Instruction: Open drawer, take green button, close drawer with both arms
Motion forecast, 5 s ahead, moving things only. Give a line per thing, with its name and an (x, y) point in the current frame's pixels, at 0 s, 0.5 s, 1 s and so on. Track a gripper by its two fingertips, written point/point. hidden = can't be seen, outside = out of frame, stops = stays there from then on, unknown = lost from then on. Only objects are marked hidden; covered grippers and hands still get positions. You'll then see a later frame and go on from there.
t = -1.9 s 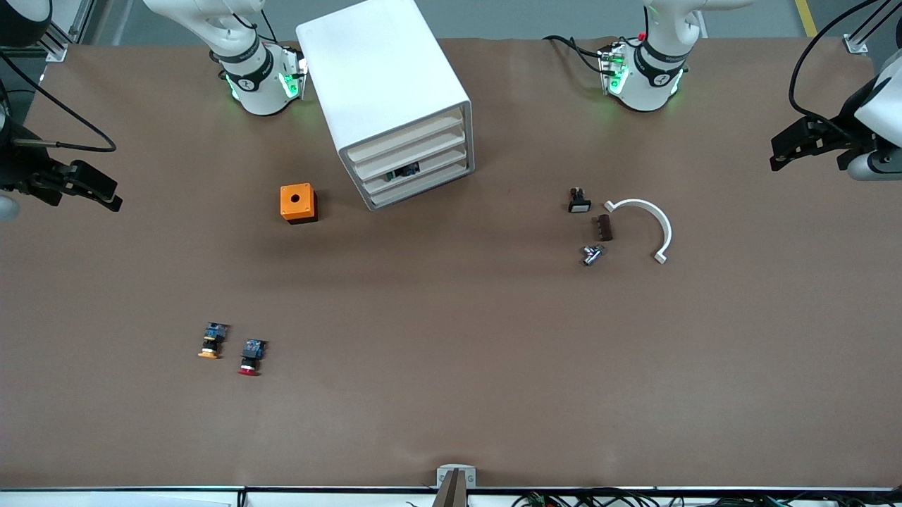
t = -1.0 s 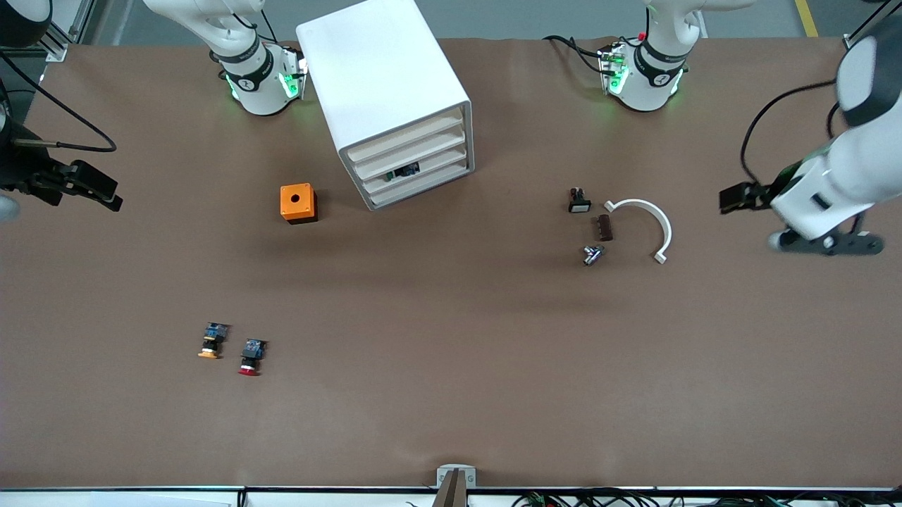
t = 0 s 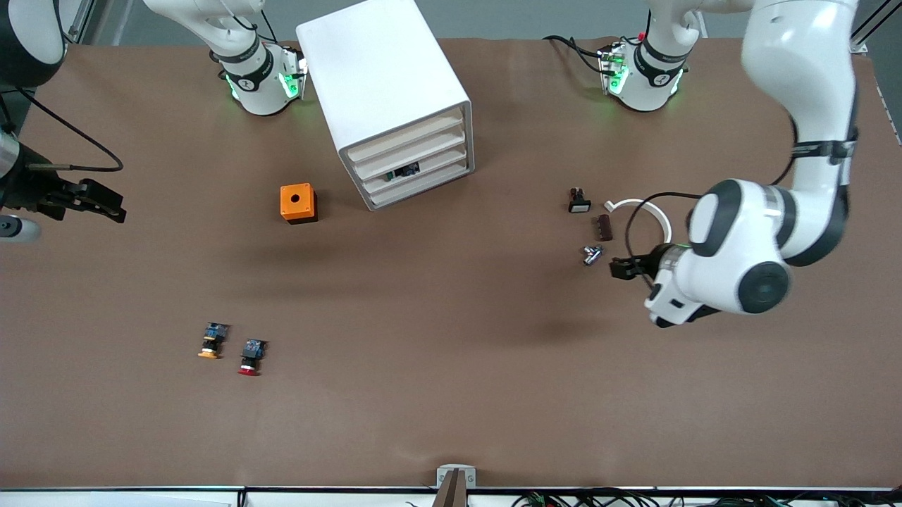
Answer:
white drawer: (399, 148) (399, 148) (399, 148) (399, 148) (399, 148) (399, 148) (400, 149) (401, 151) (415, 175) (423, 189) (423, 189)
green button: (402, 172) (402, 172) (402, 172) (402, 172) (402, 172) (402, 172) (402, 173) (404, 175) (418, 199) (426, 213) (426, 213)
robot's left gripper: (616, 262)/(656, 250) (552, 255)/(584, 230) (514, 239)/(528, 204) (482, 218)/(483, 183) (470, 197)/(465, 168) (454, 175)/(444, 155) (444, 159)/(440, 150) (443, 163)/(442, 159) (461, 197)/(461, 193) (468, 213)/(467, 205) (496, 249)/(491, 221)
robot's right gripper: (65, 215)/(121, 218) (117, 230)/(168, 236) (193, 236)/(236, 247) (254, 235)/(290, 254) (298, 229)/(331, 254) (323, 230)/(353, 259) (320, 232)/(349, 262) (333, 232)/(362, 262) (373, 223)/(400, 254) (404, 217)/(429, 247) (413, 208)/(437, 236)

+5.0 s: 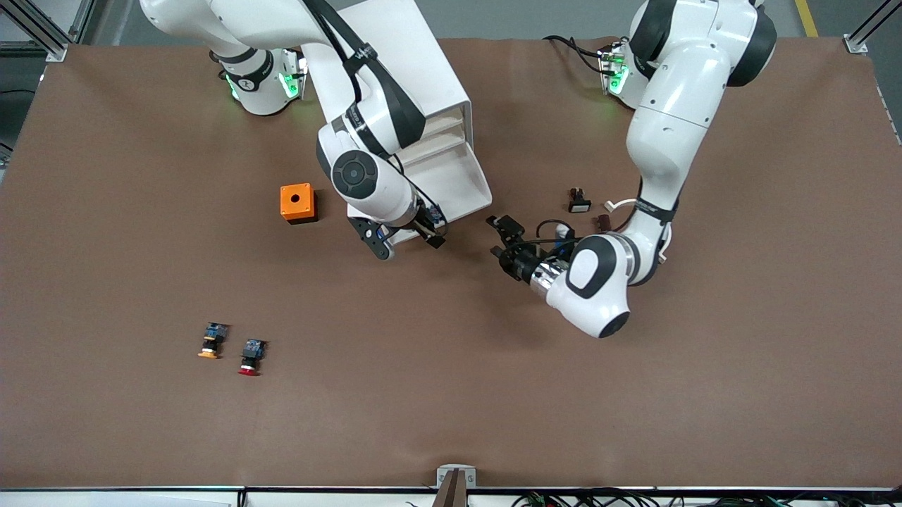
white drawer: (423, 189) (423, 189) (423, 189) (423, 189) (423, 189) (423, 189) (423, 189) (417, 179) (408, 164) (399, 148) (399, 148)
green button: (426, 213) (426, 213) (426, 213) (408, 218) (362, 252) (308, 300) (288, 340) (287, 357) (283, 365) (279, 373) (279, 373)
robot's left gripper: (493, 247)/(489, 220) (539, 272)/(534, 240) (565, 280)/(571, 240) (569, 270)/(586, 232) (543, 286)/(569, 253) (502, 283)/(533, 261) (466, 253)/(500, 239) (442, 228)/(476, 217) (423, 197)/(456, 185) (415, 179)/(447, 167) (435, 220)/(467, 202)
robot's right gripper: (413, 209)/(437, 237) (415, 203)/(437, 228) (422, 204)/(437, 221) (417, 205)/(428, 216) (378, 229)/(393, 237) (303, 282)/(321, 284) (282, 329)/(299, 329) (284, 350)/(300, 350) (260, 363)/(284, 364) (231, 370)/(272, 372) (154, 343)/(201, 346)

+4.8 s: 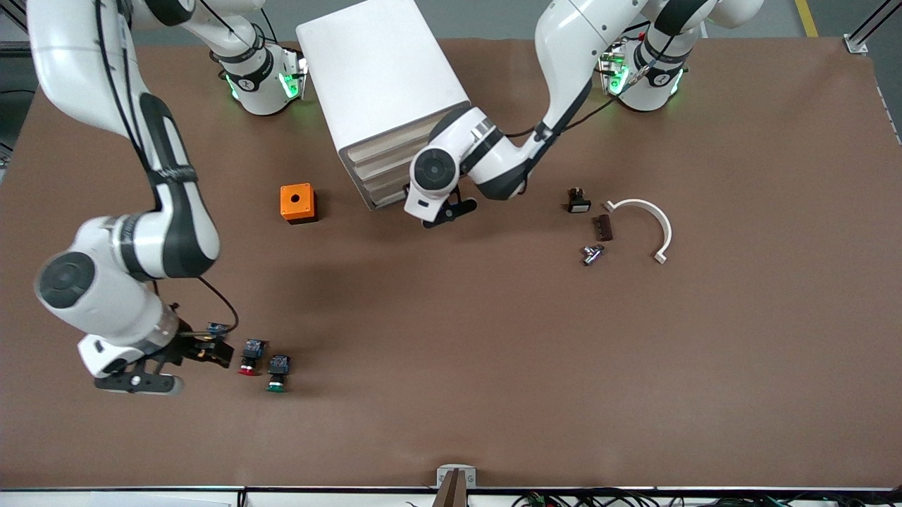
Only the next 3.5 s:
robot's left gripper: (417, 189)/(450, 175) (517, 272)/(551, 248) (668, 262)/(712, 240) (771, 205)/(827, 191) (763, 172)/(823, 164) (760, 165)/(821, 157) stops
robot's right gripper: (181, 362)/(225, 364) (112, 295)/(164, 299) (61, 223)/(119, 227) (63, 202)/(119, 207) (59, 208)/(115, 213) stops

